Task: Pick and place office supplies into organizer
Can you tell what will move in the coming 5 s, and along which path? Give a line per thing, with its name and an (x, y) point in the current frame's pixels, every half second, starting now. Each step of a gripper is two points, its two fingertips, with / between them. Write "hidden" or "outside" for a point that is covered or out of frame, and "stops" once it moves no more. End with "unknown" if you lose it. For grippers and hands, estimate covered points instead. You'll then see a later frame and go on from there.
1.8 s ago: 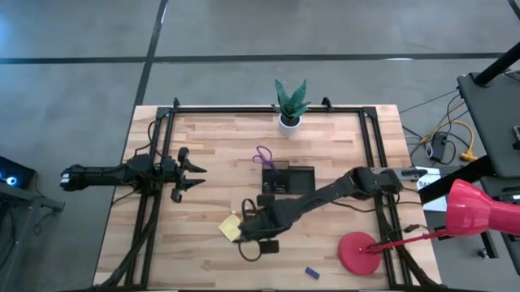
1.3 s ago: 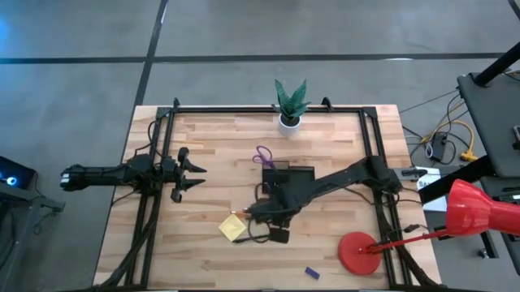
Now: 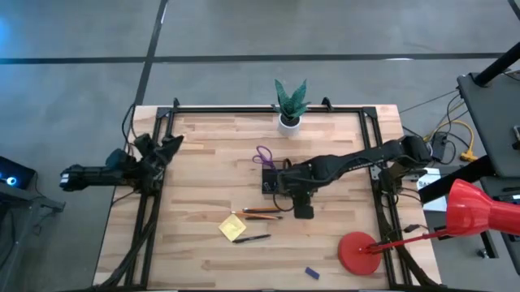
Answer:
yellow sticky note pad: (232, 227) (232, 227) (232, 227) (232, 227) (232, 227) (232, 227) (234, 229) (236, 230) (242, 229) (249, 224) (256, 209)
robot's left gripper: (185, 138)/(183, 142) (209, 165)/(208, 168) (210, 197)/(210, 197) (211, 209)/(210, 210) (215, 215)/(214, 218) (225, 220)/(225, 224) (229, 221)/(230, 226) (235, 223)/(235, 228) (240, 229)/(240, 229) (247, 214)/(247, 214) (248, 199)/(248, 199)
robot's right gripper: (294, 203)/(294, 198) (292, 210)/(292, 205) (280, 219)/(279, 217) (263, 223)/(262, 217) (254, 227)/(252, 216) (266, 229)/(267, 218) (267, 235)/(269, 223) (268, 234)/(270, 223) (281, 236)/(285, 227) (279, 236)/(286, 231) (279, 209)/(286, 208)

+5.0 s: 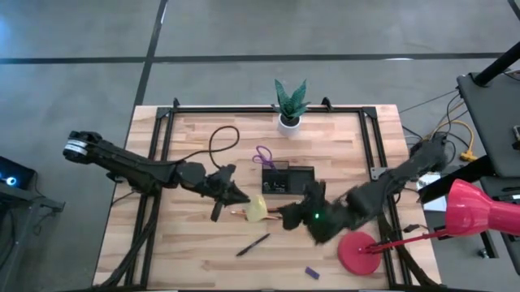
yellow sticky note pad: (257, 208) (262, 197) (267, 195) (272, 197) (276, 195) (303, 182) (303, 179) (300, 178) (300, 181) stops
robot's left gripper: (249, 197)/(249, 197) (254, 186)/(254, 186) (261, 186)/(261, 186) (265, 187)/(265, 187) (259, 180)/(258, 183) (246, 184)/(246, 189) (244, 185)/(244, 190) (244, 184)/(244, 190) (244, 185)/(244, 190) (236, 192)/(236, 197) (233, 201)/(232, 206)
robot's right gripper: (278, 209)/(284, 207) (279, 203)/(284, 203) (275, 201)/(280, 199) (275, 201)/(279, 200) (284, 200)/(284, 200) (307, 189)/(307, 189) (304, 179)/(305, 179) (299, 184)/(299, 184) (304, 186)/(312, 187) (280, 211)/(282, 200) (288, 213)/(289, 211)

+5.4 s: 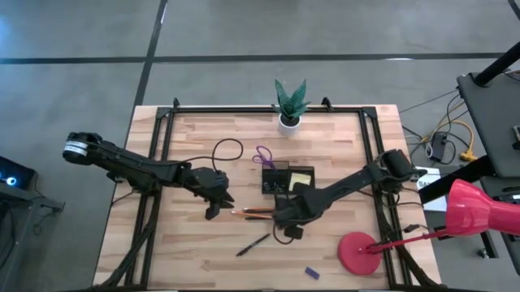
short orange pencil: (261, 211) (261, 211) (261, 211) (261, 211) (261, 211) (261, 211) (261, 211) (260, 212) (259, 213) (259, 196) (260, 175)
robot's left gripper: (235, 201)/(235, 205) (235, 199)/(235, 204) (235, 199)/(235, 204) (236, 199)/(236, 204) (242, 206)/(241, 211) (244, 200)/(244, 205) (243, 204)/(243, 209) (245, 205)/(245, 208) (245, 207)/(245, 208) (241, 177)/(241, 177) (237, 151)/(237, 152)
robot's right gripper: (291, 211)/(291, 211) (288, 206)/(288, 206) (288, 208)/(288, 208) (288, 208)/(288, 208) (286, 209)/(286, 208) (285, 209)/(285, 209) (285, 209)/(285, 209) (285, 209)/(285, 209) (283, 208)/(283, 208) (296, 185)/(296, 185) (298, 189)/(298, 189)

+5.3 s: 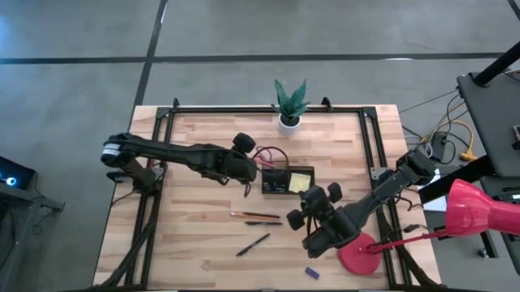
short orange pencil: (261, 162) (268, 168) (271, 174) stops
robot's left gripper: (243, 152)/(243, 153) (251, 155)/(250, 156) (247, 154)/(245, 160) (230, 197)/(230, 203) (228, 209)/(228, 209) (229, 210)/(229, 211) (234, 212)/(234, 214) (235, 212)/(235, 214) (235, 213)/(235, 214) (236, 212)/(234, 219) (234, 217)/(232, 223)
robot's right gripper: (299, 192)/(299, 192) (300, 193)/(300, 193) (301, 196)/(301, 196) (288, 221)/(288, 221) (277, 218)/(277, 218) (276, 226)/(276, 225) (275, 221)/(275, 220) stops

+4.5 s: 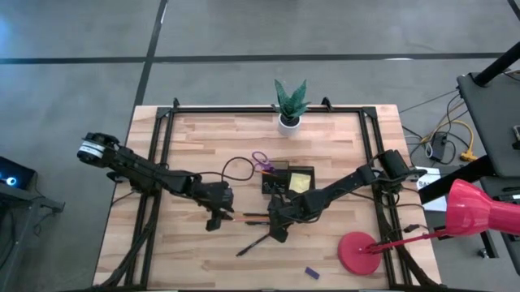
long orange pencil: (254, 219) (254, 219) (254, 219) (254, 219) (254, 219) (254, 219) (253, 214) (254, 183) (257, 168) (268, 165) (274, 169)
robot's left gripper: (236, 212)/(234, 219) (234, 217)/(232, 223) (237, 216)/(236, 222) (237, 216)/(237, 222) (236, 218)/(236, 223) (236, 221)/(236, 221) (235, 215)/(235, 216) (231, 179)/(231, 180) (234, 155)/(233, 155) (250, 152)/(250, 152) (259, 154)/(257, 156)
robot's right gripper: (276, 220)/(276, 218) (276, 220)/(276, 218) (276, 220)/(276, 219) (276, 219)/(276, 218) (275, 218)/(276, 217) (275, 218)/(276, 217) (272, 215)/(273, 214) (289, 174)/(290, 173) (288, 171)/(289, 171) (292, 158)/(293, 157) (292, 158)/(293, 157)

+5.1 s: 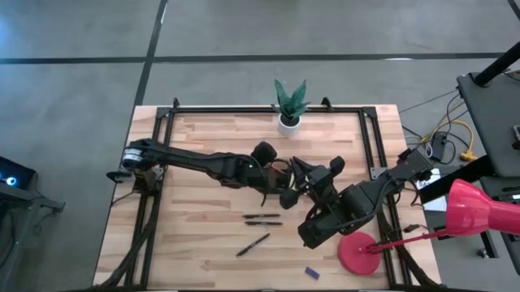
robot's left gripper: (261, 155)/(258, 158) (241, 184)/(240, 191) (231, 210)/(230, 216) (233, 210)/(233, 216) (238, 214)/(238, 220) (239, 213)/(239, 219) (239, 212)/(239, 218) (243, 211)/(242, 218) (248, 209)/(248, 215) (250, 211)/(249, 217) (253, 213)/(252, 215)
robot's right gripper: (291, 159)/(293, 158) (294, 185)/(295, 184) (285, 221)/(285, 219) (282, 221)/(282, 219) (278, 217)/(278, 214) stops

